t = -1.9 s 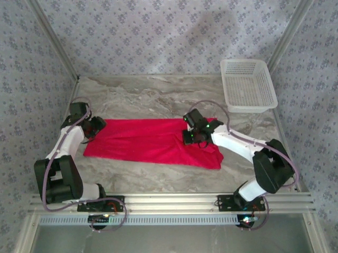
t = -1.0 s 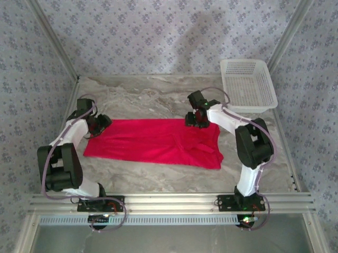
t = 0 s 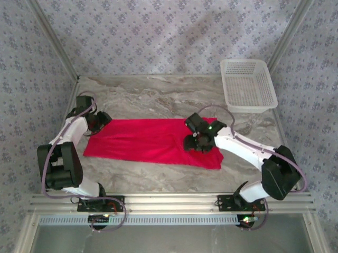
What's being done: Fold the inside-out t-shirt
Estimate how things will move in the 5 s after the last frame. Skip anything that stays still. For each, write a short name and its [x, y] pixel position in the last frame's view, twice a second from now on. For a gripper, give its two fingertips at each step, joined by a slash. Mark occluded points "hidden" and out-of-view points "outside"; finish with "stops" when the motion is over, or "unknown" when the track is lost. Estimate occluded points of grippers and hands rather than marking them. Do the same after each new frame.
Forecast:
robot's left gripper: [104, 125]/[109, 121] [104, 126]/[109, 122] [101, 128]/[106, 124] [103, 131]/[107, 126] [101, 137]/[104, 131] [100, 136]/[103, 130] [101, 137]/[104, 131] [108, 134]/[112, 128] [101, 124]/[105, 119] [95, 119]/[98, 113] [101, 120]/[104, 114]
robot's right gripper: [188, 147]/[200, 147] [194, 146]/[205, 146] [196, 153]/[208, 153] [180, 142]/[192, 142] [192, 137]/[211, 139] [205, 144]/[220, 146] [207, 143]/[210, 144] [218, 140]/[219, 140] [211, 124]/[212, 124] [186, 118]/[186, 118] [200, 122]/[200, 122]

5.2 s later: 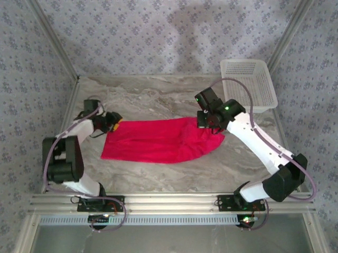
red t-shirt: [161, 140] [151, 143] [150, 141] [151, 141] [151, 141] [151, 141] [151, 141] [147, 142] [148, 141] [166, 140] [167, 140]
robot's left gripper: [118, 125]/[121, 119] [102, 134]/[104, 128] [98, 135]/[101, 130] [95, 136]/[99, 129] [104, 132]/[109, 125] [104, 145]/[108, 137] [111, 138]/[117, 132] [110, 139]/[116, 133] [111, 139]/[117, 133] [115, 124]/[121, 118] [102, 120]/[106, 114]
robot's right gripper: [205, 121]/[206, 122] [210, 140]/[211, 140] [202, 135]/[203, 135] [201, 137]/[211, 138] [191, 138]/[202, 139] [192, 153]/[200, 155] [194, 134]/[212, 137] [187, 139]/[202, 138] [191, 139]/[193, 139] [208, 141]/[209, 140] [208, 125]/[210, 125]

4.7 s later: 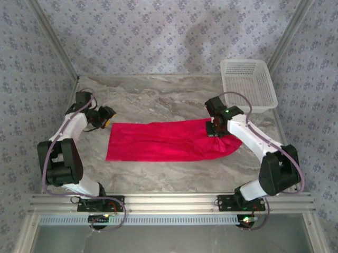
red t-shirt: [173, 140] [163, 139] [146, 142] [143, 141] stops
robot's left gripper: [110, 121]/[114, 115] [99, 121]/[103, 114] [96, 125]/[99, 118] [93, 127]/[96, 120] [120, 121]/[125, 115] [140, 132]/[146, 129] [113, 143]/[114, 142] [127, 124]/[131, 121] [139, 141]/[143, 139] [111, 145]/[115, 141] [143, 126]/[147, 124]
robot's right gripper: [214, 133]/[215, 133] [192, 120]/[193, 120] [151, 123]/[153, 122] [125, 137]/[138, 132] [172, 133]/[173, 133] [169, 141]/[170, 141] [169, 140]/[169, 140] [167, 136]/[167, 136] [170, 136]/[171, 136] [171, 137]/[171, 137] [169, 141]/[170, 141]

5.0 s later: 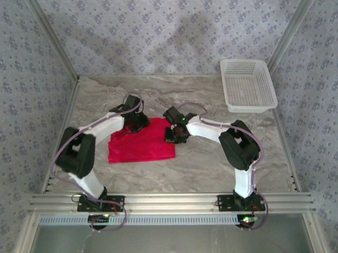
red t-shirt: [142, 140] [138, 140] [138, 140] [151, 145] [155, 146] [156, 146] [155, 144] [154, 141] stops
robot's left gripper: [144, 127]/[147, 124] [112, 108]/[116, 106] [123, 130]/[128, 127] [127, 148]/[130, 146] [137, 119]/[141, 117] [144, 118]/[149, 116] [140, 116]/[140, 116] [132, 113]/[132, 113] [115, 116]/[129, 111] [115, 122]/[125, 115] [124, 128]/[130, 123]
robot's right gripper: [169, 141]/[170, 142] [166, 148]/[166, 148] [158, 126]/[158, 126] [173, 149]/[173, 149] [178, 134]/[184, 134] [168, 122]/[178, 121] [172, 117]/[172, 117] [165, 106]/[168, 106] [166, 114]/[182, 114] [168, 116]/[183, 116] [163, 120]/[172, 119]

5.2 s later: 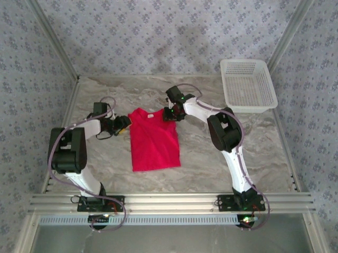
red t-shirt: [154, 140] [155, 139] [156, 138] [157, 134] [157, 137] [157, 136] [157, 136] [157, 137] [158, 124] [158, 101] [157, 116]
robot's left gripper: [125, 129]/[131, 124] [131, 127]/[135, 123] [140, 122]/[140, 122] [138, 115]/[138, 115] [138, 120]/[140, 118] [132, 120]/[142, 113] [140, 118]/[148, 114] [142, 119]/[142, 119] [143, 102]/[143, 102] [139, 68]/[139, 68] [145, 125]/[145, 125]
robot's right gripper: [165, 120]/[170, 120] [166, 119]/[170, 120] [168, 119]/[169, 119] [172, 113]/[173, 113] [171, 116]/[172, 116] [171, 115]/[172, 115] [170, 115]/[172, 116] [170, 115]/[171, 115] [172, 105]/[173, 105] [172, 67]/[173, 67] [175, 133]/[177, 133]

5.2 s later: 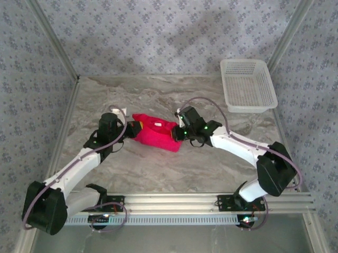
red t-shirt: [156, 132] [156, 131] [156, 129] [155, 128] [155, 130] [153, 132] [151, 133] [151, 132] [151, 132] [150, 125] [146, 103]
robot's left gripper: [141, 124]/[141, 124] [137, 122]/[137, 122] [137, 124]/[139, 123] [136, 113]/[143, 110] [139, 136]/[145, 133] [133, 122]/[141, 119] [136, 120]/[138, 119] [132, 112]/[132, 112] [127, 124]/[135, 120] [133, 135]/[139, 129] [129, 104]/[136, 97]
robot's right gripper: [174, 133]/[175, 133] [171, 119]/[172, 119] [170, 119]/[174, 120] [173, 111]/[176, 112] [174, 132]/[175, 132] [165, 119]/[171, 120] [167, 117]/[169, 117] [169, 113]/[170, 113] [168, 115]/[178, 116] [161, 133]/[167, 135] [155, 99]/[161, 102]

